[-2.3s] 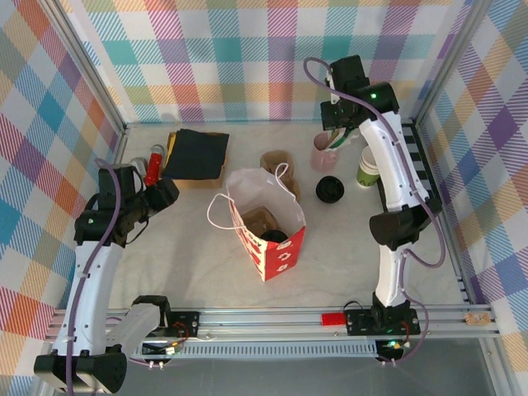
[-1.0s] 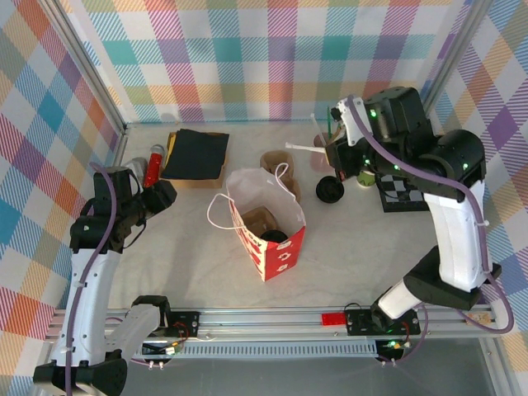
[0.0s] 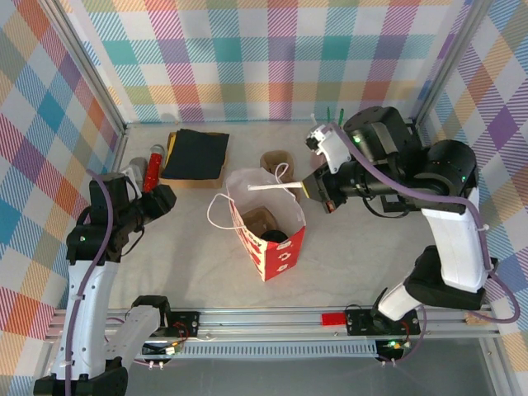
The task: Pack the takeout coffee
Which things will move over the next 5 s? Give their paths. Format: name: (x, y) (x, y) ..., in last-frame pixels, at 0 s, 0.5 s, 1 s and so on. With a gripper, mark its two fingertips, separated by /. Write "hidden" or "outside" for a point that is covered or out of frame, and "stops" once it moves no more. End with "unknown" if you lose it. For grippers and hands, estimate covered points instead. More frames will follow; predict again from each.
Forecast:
white wrapped straw: (277, 186) (274, 186) (271, 186) hidden hidden (252, 205) (253, 207) (255, 208) (256, 215) (259, 226) (259, 228)
robot's left gripper: (154, 201)/(169, 193) (154, 205)/(170, 197) (155, 206)/(170, 198) (155, 206)/(170, 199) (156, 209)/(170, 202) stops
robot's right gripper: (304, 184)/(304, 184) (288, 184)/(288, 184) (273, 184)/(274, 184) (265, 186)/(265, 186) (261, 189)/(261, 189) (257, 194)/(257, 194) (257, 195)/(257, 195) (256, 197)/(256, 197) (256, 200)/(257, 199) (251, 202)/(261, 194) (250, 197)/(264, 187)

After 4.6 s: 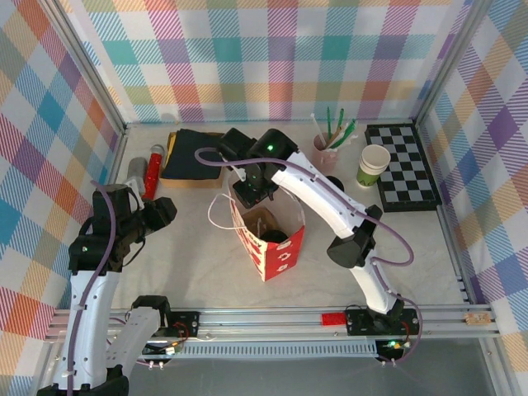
robot's left gripper: (156, 212)/(170, 205) (156, 212)/(170, 205) (155, 210)/(169, 203) (153, 206)/(170, 198) (153, 197)/(174, 187) (160, 182)/(180, 174) (182, 173)/(201, 168) (195, 154)/(213, 150) (205, 148)/(221, 146) (215, 140)/(232, 139) (216, 144)/(231, 144)
robot's right gripper: (250, 200)/(261, 192) (251, 196)/(265, 185) (255, 193)/(274, 179) (269, 194)/(299, 172) (309, 181)/(345, 167) (340, 176)/(377, 173) (340, 195)/(375, 192) (338, 201)/(372, 200) (335, 201)/(368, 201) stops

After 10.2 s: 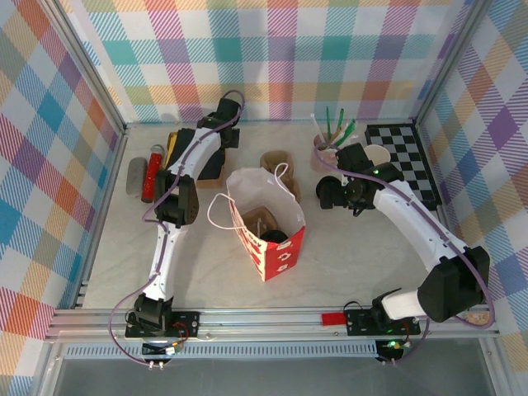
robot's left gripper: (225, 140)/(225, 140) (221, 138)/(221, 138) (209, 131)/(209, 131) (204, 132)/(205, 132) (213, 145)/(213, 145) (192, 143)/(193, 143) (188, 149)/(189, 149) (180, 146)/(180, 146) (170, 153)/(183, 146) (187, 143)/(207, 141) (194, 147)/(214, 149)

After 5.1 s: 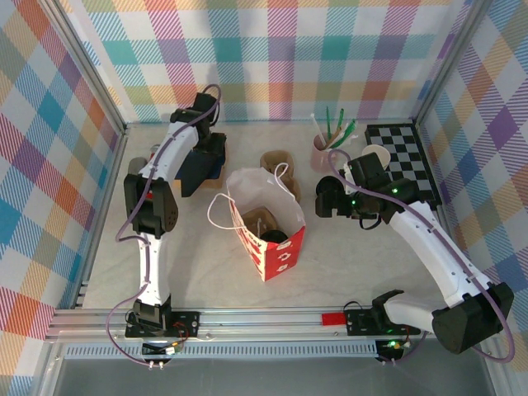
black napkin: (201, 163) (201, 163) (201, 163) (202, 163) (202, 162) (201, 157) (203, 137) (206, 109) (224, 98) (246, 116) (253, 139)
robot's left gripper: (195, 148)/(214, 151) (197, 156)/(215, 160) (198, 160)/(217, 164) (200, 163)/(215, 166) (203, 162)/(207, 163) (203, 155)/(204, 155) (200, 136)/(201, 136) (201, 109)/(201, 109) (219, 96)/(219, 96) (242, 115)/(242, 115) (248, 147)/(249, 147)
robot's right gripper: (321, 208)/(351, 208) (320, 208)/(350, 208) (320, 209)/(350, 209) (320, 209)/(350, 209) (320, 209)/(350, 209) (320, 209)/(350, 209) (323, 208)/(352, 208) (324, 209)/(354, 209) (327, 210)/(357, 210) (330, 214)/(360, 214) (330, 217)/(359, 217)

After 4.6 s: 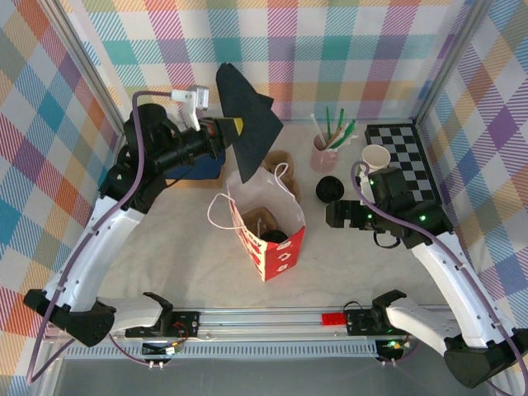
black napkin: (250, 120) (254, 144) (254, 162) (238, 159) (242, 164) (248, 172) (247, 179) (250, 184) (253, 187) stops
robot's left gripper: (241, 122)/(242, 122) (251, 153)/(252, 153) (245, 161)/(245, 162) (230, 158)/(231, 159) (249, 170)/(250, 170) (248, 176)/(249, 176) (242, 181)/(243, 181) (243, 186)/(244, 187) (244, 186)/(244, 186) (240, 185)/(244, 186) (237, 184)/(244, 186)
robot's right gripper: (330, 214)/(360, 214) (331, 218)/(359, 219) (331, 220)/(360, 221) (331, 220)/(359, 222) (329, 221)/(357, 222) (328, 223)/(356, 224) stops

